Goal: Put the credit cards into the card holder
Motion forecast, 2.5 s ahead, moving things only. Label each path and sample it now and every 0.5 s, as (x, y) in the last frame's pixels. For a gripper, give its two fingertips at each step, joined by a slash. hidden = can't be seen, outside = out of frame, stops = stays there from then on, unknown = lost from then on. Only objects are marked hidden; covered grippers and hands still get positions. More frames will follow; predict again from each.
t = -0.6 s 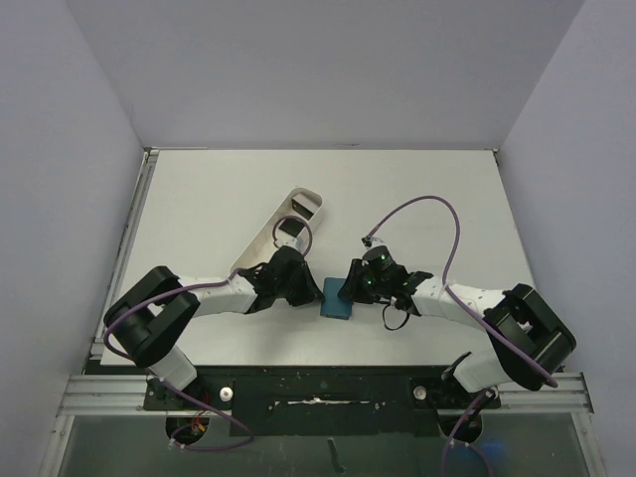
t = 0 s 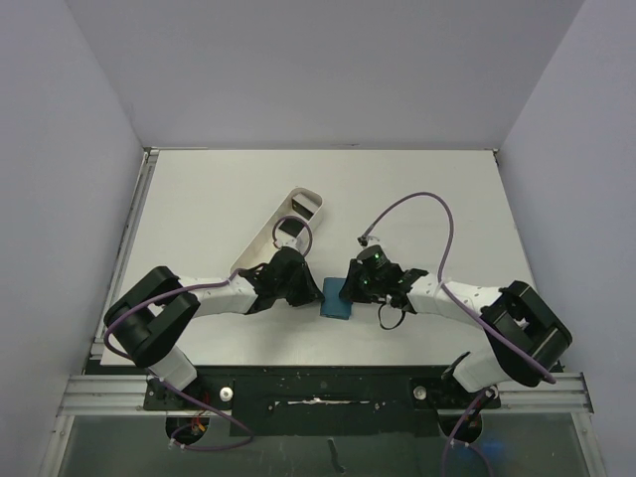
robot's left gripper: (324, 299)/(324, 299) (323, 299)/(323, 299) (323, 299)/(323, 299) (322, 288)/(327, 287) (295, 261)/(316, 257) (280, 243)/(302, 241)
robot's right gripper: (340, 295)/(342, 295) (339, 295)/(340, 295) (338, 295)/(339, 295) (338, 296)/(342, 295) (335, 271)/(367, 270) (378, 251)/(410, 255)

